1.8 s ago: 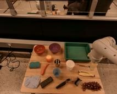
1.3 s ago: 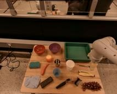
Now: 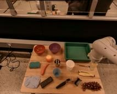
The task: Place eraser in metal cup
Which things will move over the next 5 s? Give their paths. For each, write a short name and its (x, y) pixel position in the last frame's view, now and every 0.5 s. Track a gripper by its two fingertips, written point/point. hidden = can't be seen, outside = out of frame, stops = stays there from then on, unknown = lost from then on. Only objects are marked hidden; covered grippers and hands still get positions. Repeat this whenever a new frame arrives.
robot's right gripper: (91, 69)/(88, 56) (91, 69)/(88, 56) (91, 69)/(88, 56) (91, 69)/(88, 56) (91, 69)/(88, 56) (91, 69)/(88, 56) (91, 69)/(88, 56) (91, 69)/(87, 56) (89, 71)/(85, 58) (85, 76)/(79, 62) (83, 80)/(75, 64)

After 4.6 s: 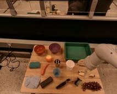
robot's right gripper: (85, 77)/(78, 62) (82, 80)/(75, 64) (82, 80)/(75, 65) (77, 81)/(70, 66) (74, 85)/(65, 70) (72, 86)/(63, 71) (68, 88)/(60, 73) (62, 91)/(52, 77) (57, 92)/(47, 79) (55, 93)/(46, 80) (53, 93)/(44, 81)

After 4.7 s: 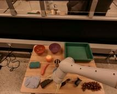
robot's right gripper: (56, 93)/(46, 80) outside/(41, 82) (47, 92)/(38, 81) (47, 91)/(38, 80) (49, 91)/(39, 80) (47, 91)/(37, 82) (47, 91)/(36, 81) (48, 90)/(39, 80) (50, 90)/(41, 80) (49, 89)/(42, 81) (46, 88)/(43, 84)

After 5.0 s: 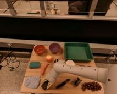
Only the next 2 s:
black rectangular eraser: (47, 84) (46, 83) (45, 83) (44, 82) (43, 81)
robot's right gripper: (46, 88)/(43, 84) (44, 86)/(43, 86) (42, 85)/(42, 85) (42, 83)/(41, 82) (41, 82)/(40, 81)

